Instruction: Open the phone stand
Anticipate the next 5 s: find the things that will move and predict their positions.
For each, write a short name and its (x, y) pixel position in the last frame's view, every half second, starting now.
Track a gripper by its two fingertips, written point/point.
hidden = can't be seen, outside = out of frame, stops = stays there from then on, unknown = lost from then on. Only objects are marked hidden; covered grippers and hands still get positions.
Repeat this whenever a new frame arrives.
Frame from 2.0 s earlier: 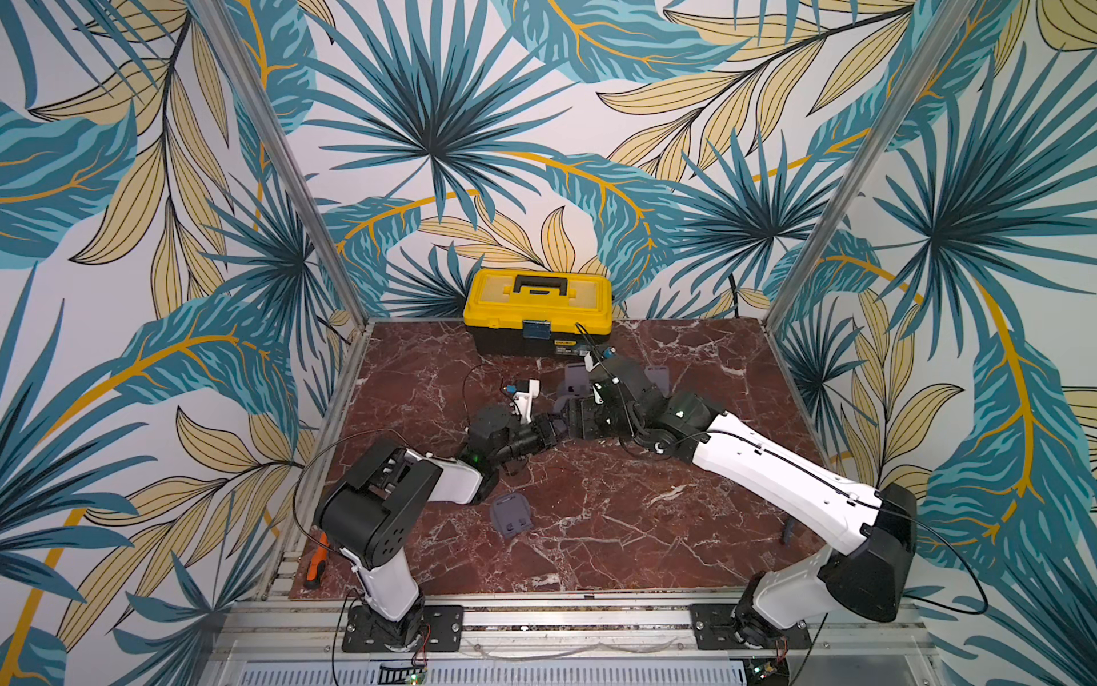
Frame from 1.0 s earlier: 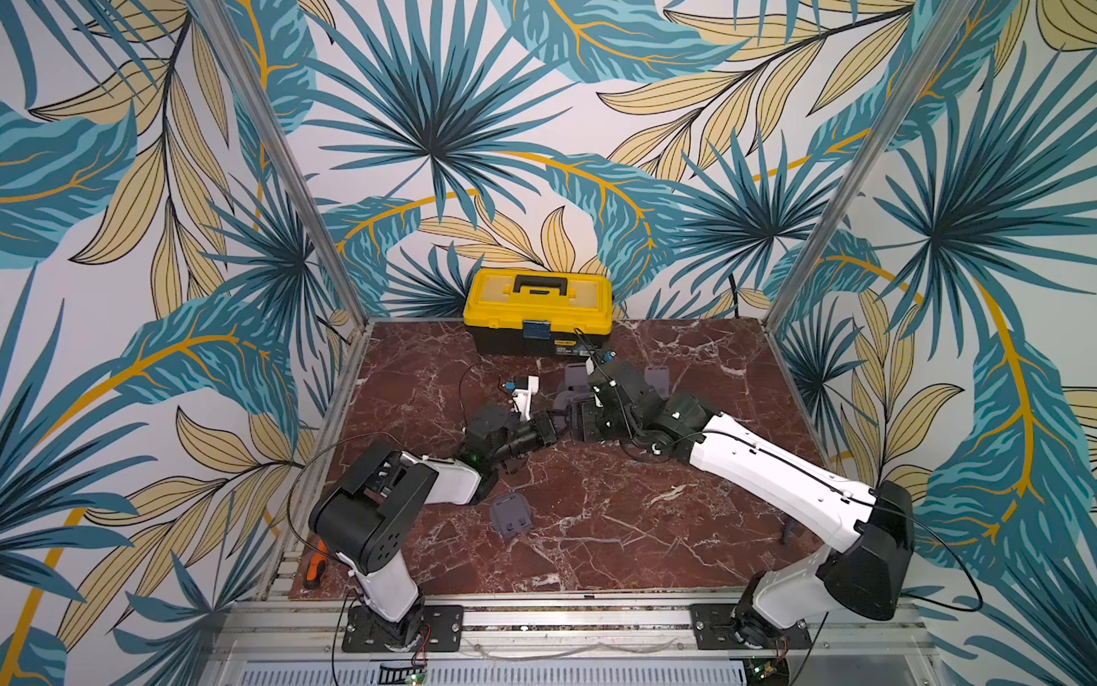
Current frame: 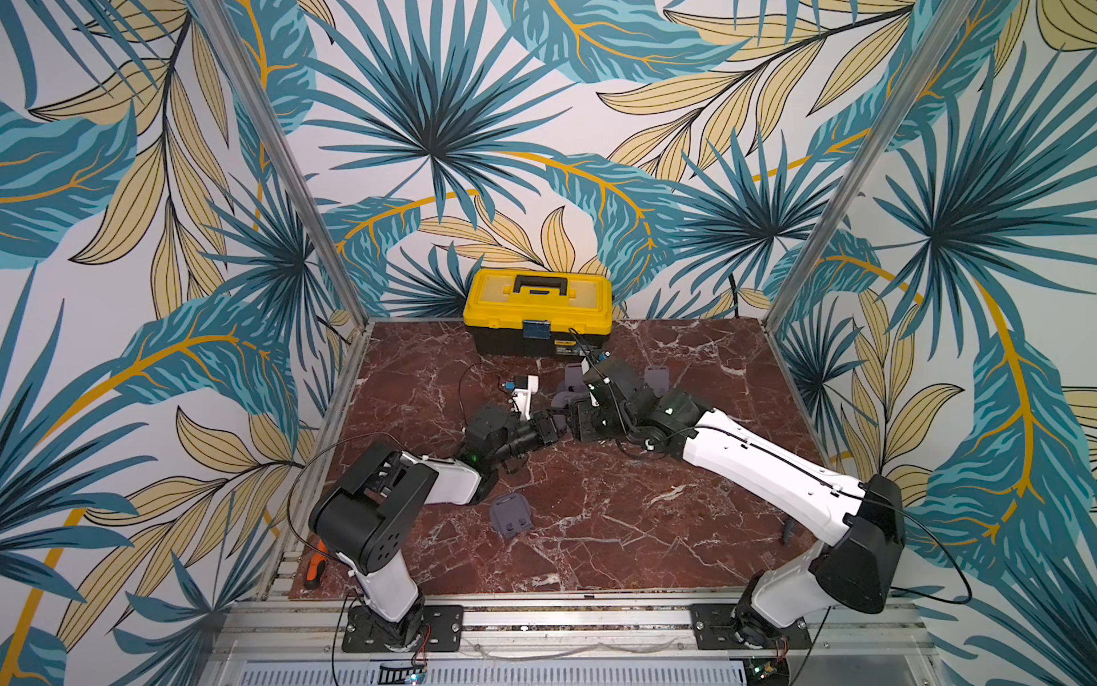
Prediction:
purple-grey phone stand: (571, 412) (571, 412) (583, 408) (633, 395) (690, 394) (702, 393) (702, 391) (696, 389) stops
robot's left gripper: (578, 417)/(581, 415) (571, 419)/(575, 416) (563, 430)/(568, 427) (560, 429)/(565, 426) (561, 423)/(566, 420) (559, 418)/(565, 416) (553, 410)/(559, 408) stops
robot's right gripper: (568, 418)/(593, 415) (567, 418)/(593, 415) (580, 413)/(605, 410) (625, 397)/(651, 397) (688, 397)/(715, 400) (700, 397)/(726, 400) (691, 390)/(715, 390) (689, 391)/(712, 390) stops

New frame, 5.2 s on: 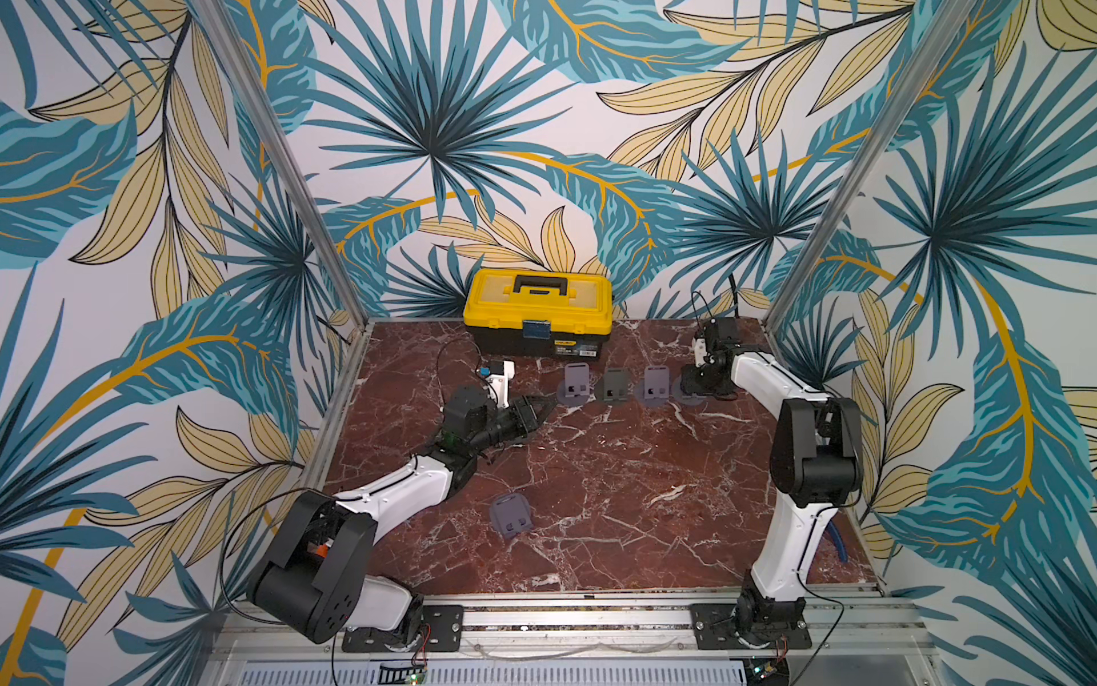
robot's left gripper: (549, 404)/(556, 401) (549, 404)/(556, 401) (548, 403)/(555, 400) (516, 405)/(522, 400) (478, 415)/(485, 410) (452, 444)/(459, 437) (445, 455)/(452, 447) (443, 463)/(451, 455) (443, 466)/(450, 458) stops
robot's right gripper: (683, 388)/(705, 388) (681, 389)/(708, 389) (684, 387)/(714, 389) (692, 401)/(729, 407) (623, 431)/(658, 432) (552, 449)/(587, 443) (507, 478)/(540, 469) (499, 502)/(531, 488) (495, 511)/(526, 496) stops

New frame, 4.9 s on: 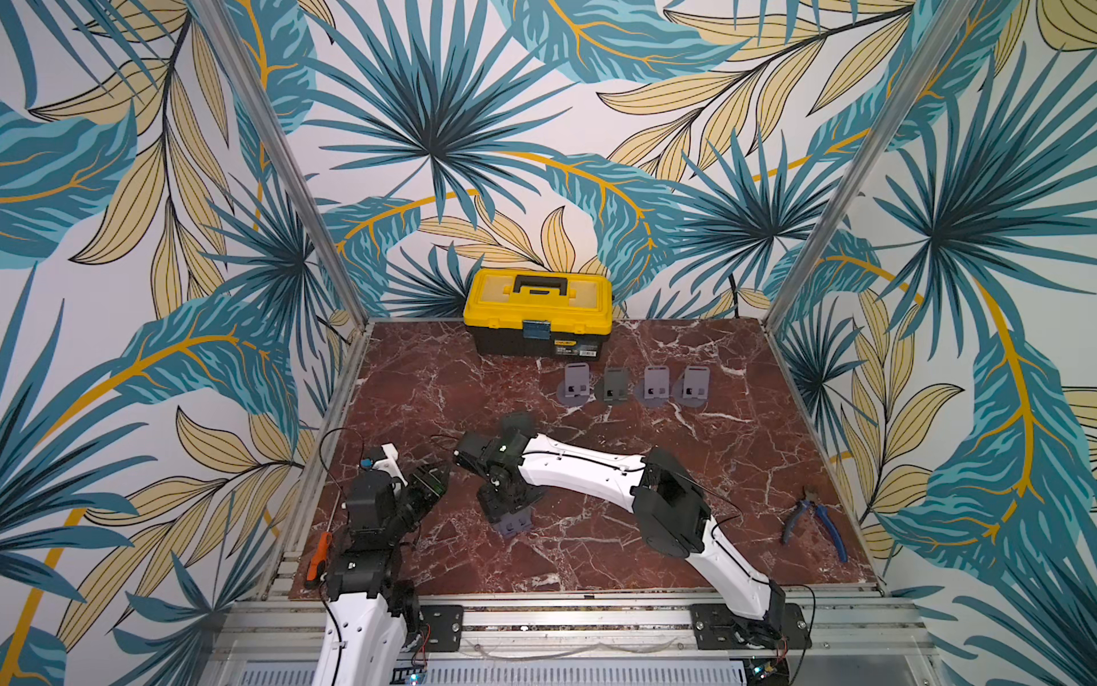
purple-grey phone stand: (511, 514) (511, 514) (514, 513) (542, 484) (561, 464) (565, 455) (565, 448) (563, 442) (560, 439) stops
robot's left gripper: (442, 472)/(449, 464) (442, 474)/(448, 465) (447, 477)/(454, 468) (463, 479)/(470, 471) (500, 463)/(511, 457) (537, 449)/(547, 447) (541, 449)/(551, 447) (542, 457)/(552, 455) (547, 452)/(556, 450) (556, 447)/(559, 447) (557, 444)/(557, 444)
robot's right gripper: (495, 517)/(523, 501) (499, 521)/(525, 506) (504, 517)/(527, 504) (526, 484)/(551, 475) (545, 467)/(571, 461) (548, 451)/(574, 448) (550, 448)/(576, 447) (549, 439)/(574, 438) stops

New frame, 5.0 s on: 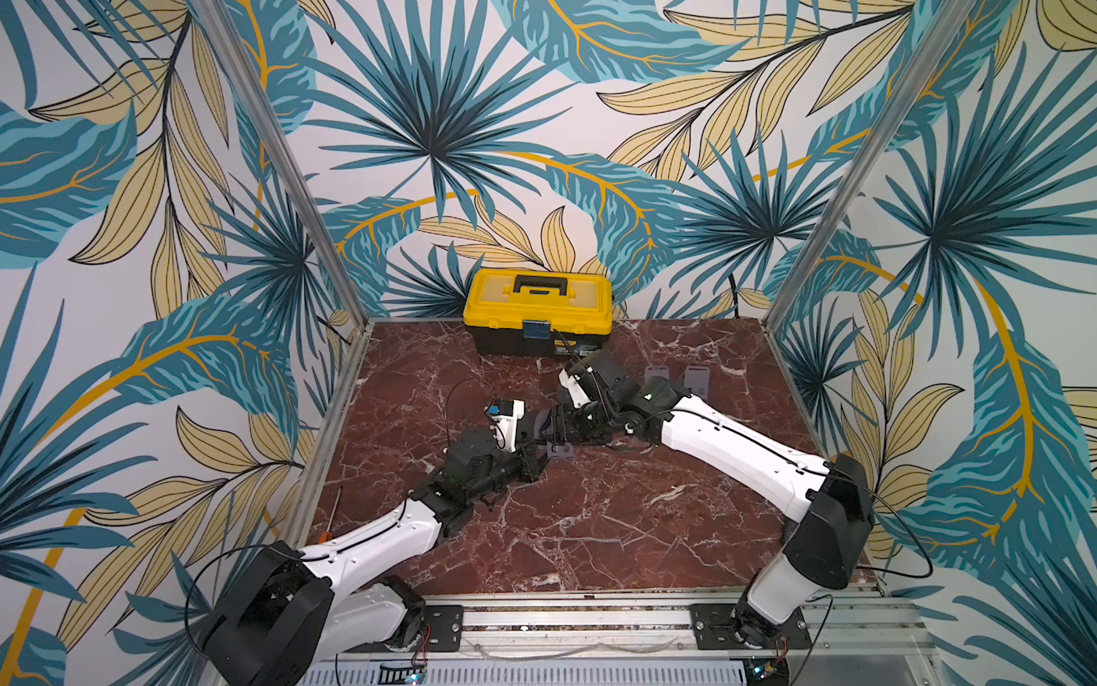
purple-grey phone stand: (555, 434) (558, 435) (564, 438) (570, 442) (576, 441) (582, 441) stops
robot's left gripper: (557, 444)/(557, 444) (559, 444)/(559, 444) (562, 449)/(562, 449) (565, 454)/(565, 454) (564, 451)/(566, 452) (558, 453)/(566, 456) (565, 444)/(576, 449) (572, 447)/(582, 451) (576, 441)/(585, 445) (581, 434)/(586, 437) (580, 432)/(584, 434)
robot's right gripper: (543, 434)/(567, 434) (549, 435)/(572, 434) (560, 444)/(582, 440) (566, 448)/(587, 445) (567, 447)/(589, 444) (574, 443)/(597, 441) stops

